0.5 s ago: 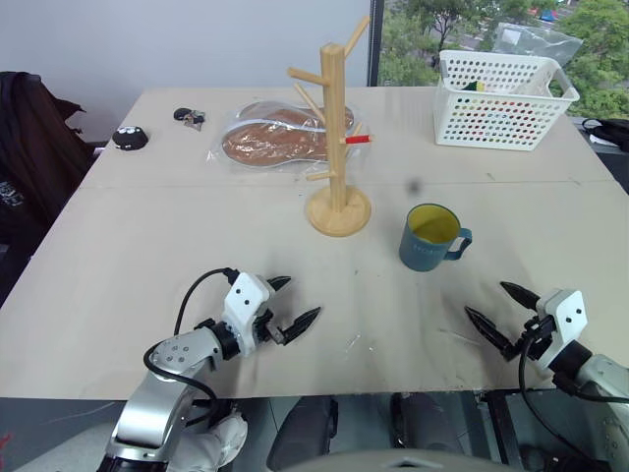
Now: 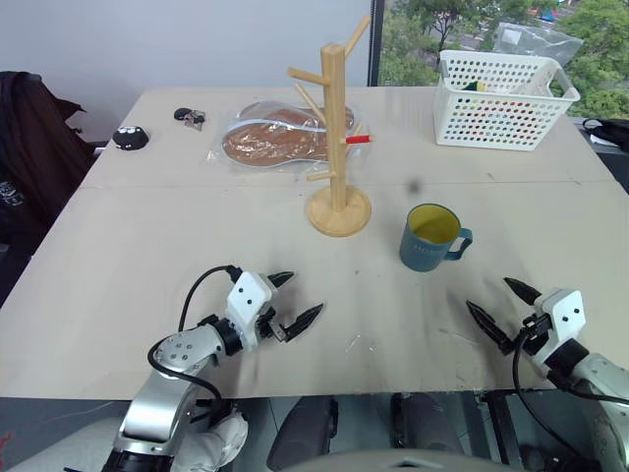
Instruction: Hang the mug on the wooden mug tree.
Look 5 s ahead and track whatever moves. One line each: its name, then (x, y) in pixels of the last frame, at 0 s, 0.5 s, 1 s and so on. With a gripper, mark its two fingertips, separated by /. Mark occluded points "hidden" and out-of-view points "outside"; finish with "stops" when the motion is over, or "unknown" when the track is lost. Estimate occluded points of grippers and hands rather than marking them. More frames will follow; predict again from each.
blue mug with yellow interior: (431, 237) (431, 237) (431, 237) (425, 223) (414, 200) (402, 179) (386, 170) (370, 162) (358, 171) stops
left gripper: (294, 272)/(323, 304) (312, 261)/(339, 297) (330, 250)/(355, 290) (322, 238)/(350, 276) (301, 221)/(336, 253) (285, 205)/(326, 230) (285, 201)/(327, 227) (284, 198)/(328, 225) (285, 197)/(329, 226) (287, 224)/(328, 252) (288, 260)/(323, 285)
right gripper: (504, 277)/(466, 301) (497, 260)/(456, 279) (491, 243)/(447, 256) (474, 215)/(441, 226) (450, 176)/(436, 186) (425, 139)/(428, 148) (399, 128)/(402, 136) (374, 118)/(377, 124) (379, 93)/(378, 129) (426, 136)/(411, 185) (473, 236)/(444, 265)

